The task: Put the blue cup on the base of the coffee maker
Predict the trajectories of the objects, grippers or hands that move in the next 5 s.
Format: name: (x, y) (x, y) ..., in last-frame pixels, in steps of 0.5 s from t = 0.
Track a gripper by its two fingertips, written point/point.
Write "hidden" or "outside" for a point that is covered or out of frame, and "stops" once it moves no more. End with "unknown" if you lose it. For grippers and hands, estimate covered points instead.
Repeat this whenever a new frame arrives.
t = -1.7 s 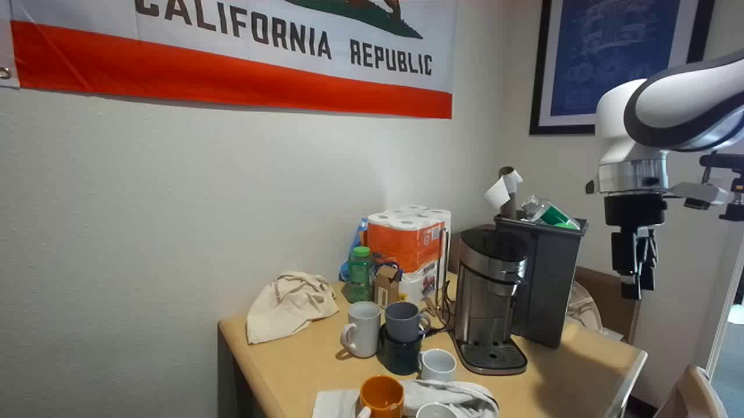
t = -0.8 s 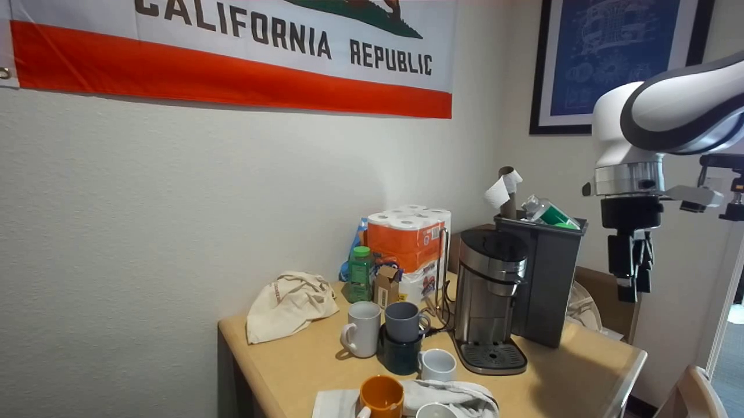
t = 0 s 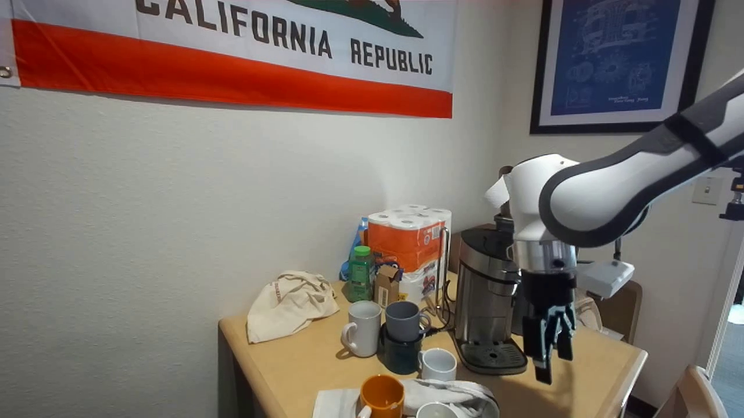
blue patterned cup: (437, 417) (437, 417) (437, 417) (439, 417) (441, 417) (443, 417) (457, 398) (497, 370) (519, 358) (528, 354) (537, 350)
gripper: (562, 359)/(543, 380) (521, 391)/(486, 410) (500, 401)/(457, 411) outside outside outside (473, 387)/(470, 387) (516, 355)/(513, 355) (569, 357)/(566, 356) (579, 363)/(576, 362) (562, 350)/(559, 349)

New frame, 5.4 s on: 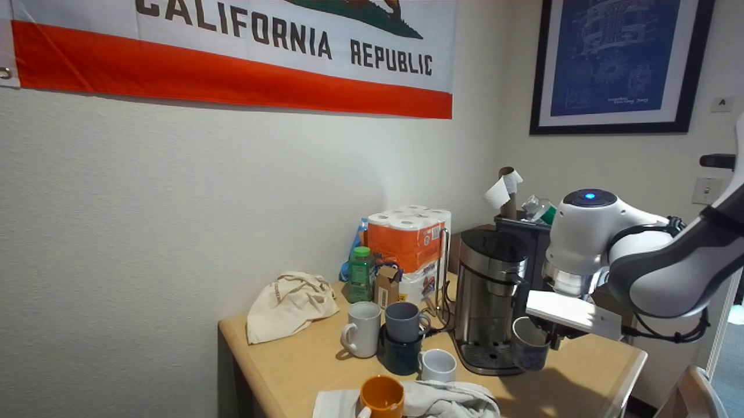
blue patterned cup: (530, 344) (530, 345) (530, 353) (531, 350) (523, 347) (512, 343) (501, 339) stops
gripper: (550, 342)/(547, 341) (550, 345)/(548, 344) (550, 352)/(548, 351) (552, 350)/(549, 349) (539, 348)/(537, 347) (531, 346)/(529, 344) (519, 344)/(517, 342) (535, 347)/(514, 331) (547, 355)/(513, 331) (547, 352)/(513, 329) (552, 349)/(517, 327)

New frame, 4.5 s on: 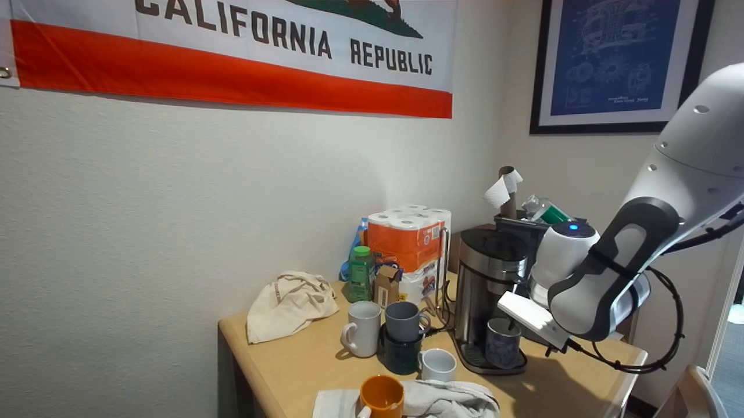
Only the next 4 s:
gripper: (547, 352)/(513, 328) (552, 349)/(517, 326) (553, 347)/(517, 324) (553, 344)/(517, 321) (551, 342)/(514, 319) (548, 338)/(510, 315) (537, 333)/(497, 314) (520, 315)/(479, 303) (516, 305)/(474, 300)

